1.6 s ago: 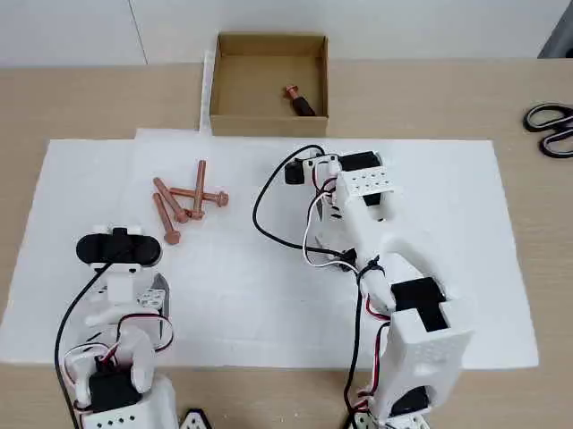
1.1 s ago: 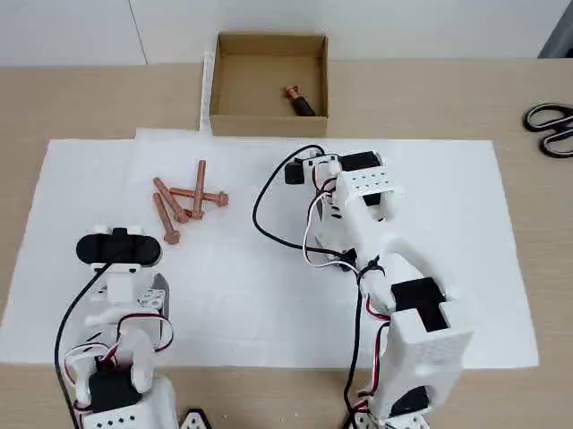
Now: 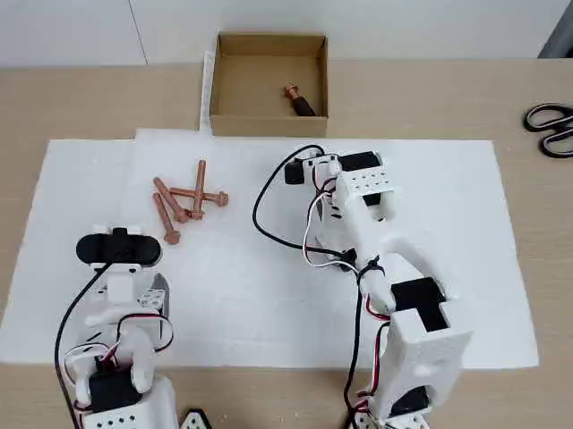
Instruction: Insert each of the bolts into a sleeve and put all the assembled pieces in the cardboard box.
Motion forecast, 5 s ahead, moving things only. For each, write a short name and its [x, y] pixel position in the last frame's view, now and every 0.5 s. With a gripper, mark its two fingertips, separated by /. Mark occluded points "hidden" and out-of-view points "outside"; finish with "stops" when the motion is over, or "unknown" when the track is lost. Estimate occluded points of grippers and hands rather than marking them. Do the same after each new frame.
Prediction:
copper bolt: [166, 219] [166, 219] [166, 219] [166, 219] [166, 219] [166, 219] [166, 219] [166, 220] [156, 212] [159, 216] [182, 238]
copper bolt: [199, 190] [199, 190] [199, 190] [199, 190] [199, 190] [199, 190] [201, 190] [193, 196] [189, 198] stops
left gripper: [152, 276]/[159, 273] [152, 276]/[159, 273] [152, 276]/[159, 273] [132, 264]/[139, 262] [107, 222]/[118, 221] [134, 184]/[156, 184] [148, 194]/[174, 193] [157, 203]/[175, 201] [153, 195]/[167, 197] [156, 201]/[165, 209] [175, 229]/[175, 243]
right gripper: [324, 223]/[342, 219] [325, 208]/[343, 204] [326, 193]/[344, 188] [332, 186]/[350, 182] [335, 186]/[353, 181] stops

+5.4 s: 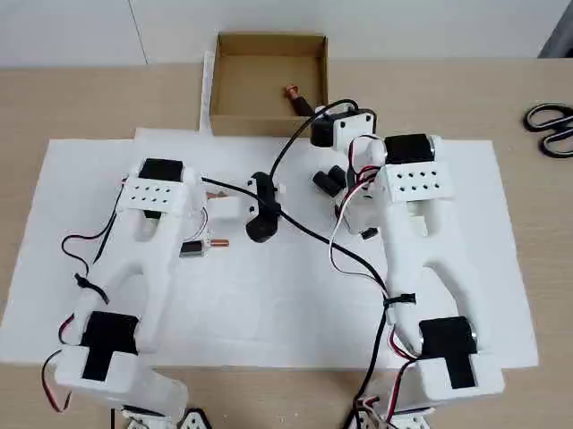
copper bolt: [197, 243] [200, 249] [203, 255] [204, 258] [204, 258] [204, 258] [204, 258] [202, 261] [196, 267] [189, 268] [183, 268]
left gripper: [189, 235]/[189, 250] [183, 215]/[194, 226] [177, 195]/[199, 201] [169, 187]/[196, 187] [158, 197]/[180, 186] [166, 223]/[189, 208] [174, 249]/[199, 230] [180, 263]/[202, 245] [182, 258]/[195, 249] [182, 252]/[196, 249] [182, 247]/[196, 249]

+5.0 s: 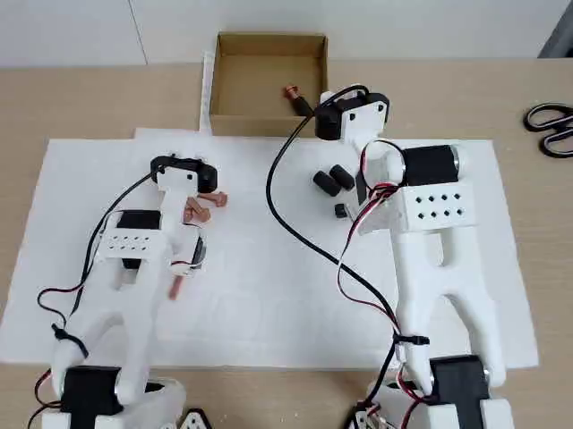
copper bolt: [183, 268] [183, 270] [183, 271] [184, 271] [171, 247] [176, 212] [191, 174] [210, 146] [242, 161] [274, 176] [286, 184]
left gripper: [182, 247]/[196, 249] [182, 249]/[196, 251] [182, 250]/[195, 253] [183, 250]/[195, 253] [170, 223]/[184, 226] [174, 193]/[188, 193] [186, 164]/[200, 161] [202, 143]/[217, 139] [234, 158]/[249, 155] [266, 172]/[282, 171] [278, 180]/[295, 180]
right gripper: [360, 188]/[378, 182] [359, 190]/[377, 185] [358, 192]/[376, 187] [357, 193]/[375, 188] [367, 190]/[385, 183] [357, 202]/[375, 193] [331, 225]/[349, 216] [309, 245]/[326, 236] [301, 253]/[317, 243] [292, 261]/[309, 251] [289, 265]/[305, 254]

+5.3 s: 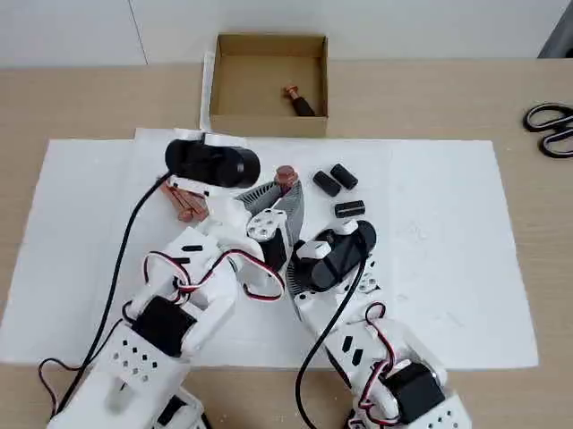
copper bolt: [286, 186] [291, 191] [295, 195] [287, 206] [290, 216] [289, 225] [287, 233] [290, 239] [294, 248] stops
left gripper: [278, 182]/[295, 182] [284, 187]/[300, 187] [287, 190]/[304, 190] [279, 202]/[297, 202] [282, 216]/[300, 214] [281, 225]/[300, 223] [279, 231]/[299, 231] [281, 236]/[300, 239] [279, 241]/[308, 252] [255, 235]/[299, 248] [192, 226]/[243, 227]

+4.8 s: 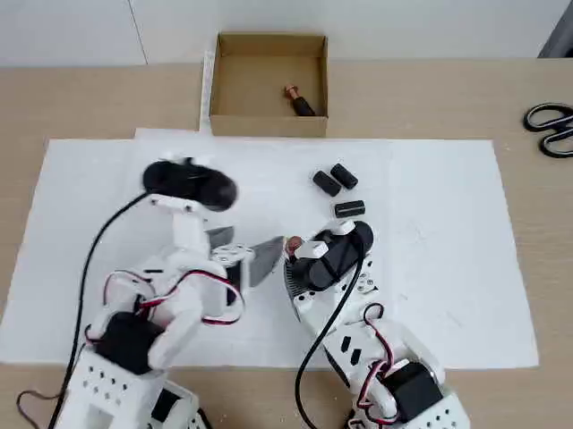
copper bolt: [295, 251] [312, 225] [335, 191] hidden hidden hidden hidden [255, 108] stops
black sleeve: [295, 258] hidden hidden hidden hidden hidden hidden [263, 113] stops
copper bolt in black sleeve: [301, 102] [301, 102] [301, 102] [301, 102] hidden hidden hidden hidden [315, 100] [315, 100] hidden
left gripper: [234, 227]/[285, 237] [130, 236]/[181, 224] [49, 249]/[99, 221] [50, 250]/[100, 224] [51, 250]/[101, 224] [52, 251]/[102, 225] [62, 248]/[111, 224] [69, 245]/[118, 223] [70, 248]/[122, 229] [71, 253]/[127, 239] [71, 253]/[127, 239]
right gripper: [287, 262]/[304, 252] [304, 237]/[320, 228] [318, 179]/[336, 170] [288, 73]/[304, 66] [277, 66]/[292, 61] [274, 92]/[300, 84] [275, 81]/[306, 71] [293, 63]/[327, 54] [340, 52]/[378, 42] [363, 64]/[403, 55] [342, 106]/[378, 98]

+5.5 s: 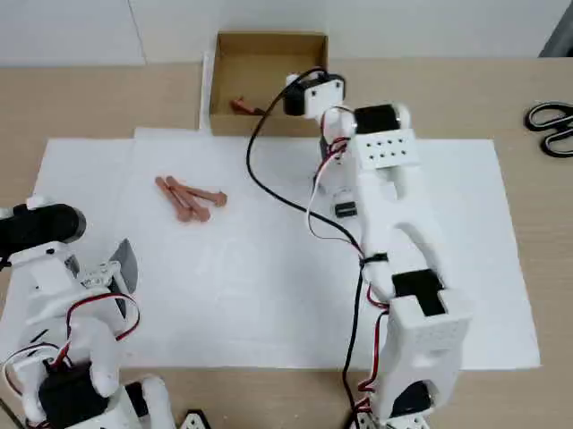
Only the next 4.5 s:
right gripper: [321, 148]/[354, 141] [315, 167]/[344, 157] [313, 183]/[338, 173] [318, 186]/[335, 177] [326, 173]/[343, 165] [335, 156]/[353, 149] [362, 181]/[380, 176] [359, 213]/[377, 208] [357, 225]/[374, 220] [355, 232]/[372, 227]

